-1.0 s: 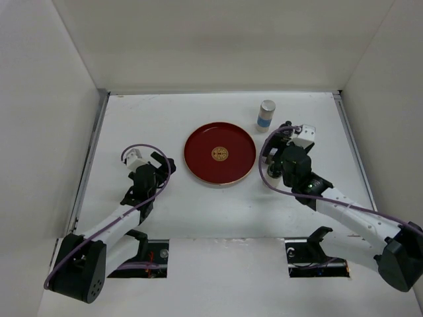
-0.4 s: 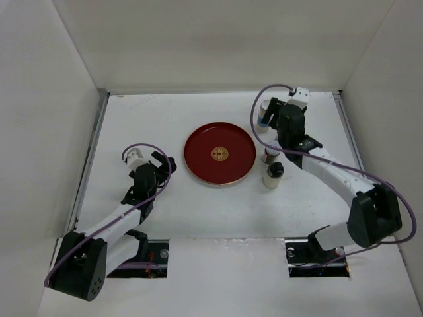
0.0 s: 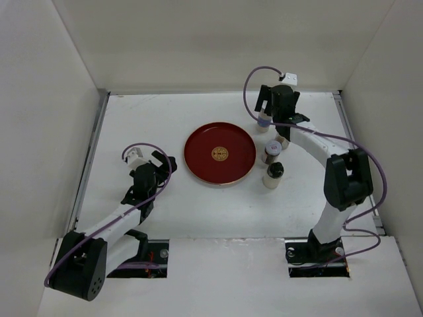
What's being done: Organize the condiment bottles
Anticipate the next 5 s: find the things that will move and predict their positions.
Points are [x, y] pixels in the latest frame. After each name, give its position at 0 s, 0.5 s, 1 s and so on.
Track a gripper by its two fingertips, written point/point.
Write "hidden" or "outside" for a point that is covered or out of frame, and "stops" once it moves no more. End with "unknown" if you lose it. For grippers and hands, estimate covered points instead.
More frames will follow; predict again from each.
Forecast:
silver-capped shaker with blue label: [266, 116] [262, 116] [228, 113] [207, 129] stops
white bottle with black cap: [273, 175] [273, 175] [273, 175] [273, 175] [273, 175] [273, 175] [273, 175] [234, 163] [200, 162] stops
robot's right gripper: [260, 102]/[282, 106] [259, 108]/[273, 109] [224, 108]/[239, 105] [199, 125]/[216, 120] [229, 123]/[252, 120] [264, 156]/[287, 159] [266, 165]/[281, 167] [235, 147]/[251, 147] [190, 153]/[206, 148] [226, 136]/[249, 134] [265, 150]/[286, 154]

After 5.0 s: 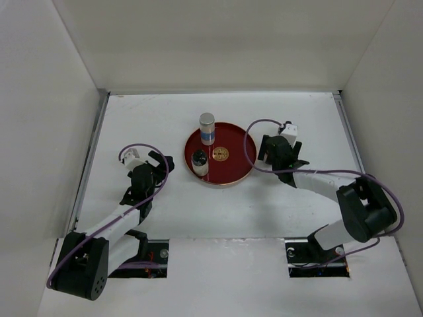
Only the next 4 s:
tan spice bottle with black cap: [284, 135] [284, 135] [284, 135] [284, 135] [283, 135] [274, 137] [237, 146] [224, 155] [224, 155]
robot's right gripper: [265, 150]/[286, 154] [264, 145]/[280, 148] [232, 133]/[247, 134] [232, 119]/[254, 121] [275, 125]/[295, 131] [272, 130]/[287, 134] [224, 150]/[240, 148] [219, 151]/[241, 148] [279, 146]/[292, 150]

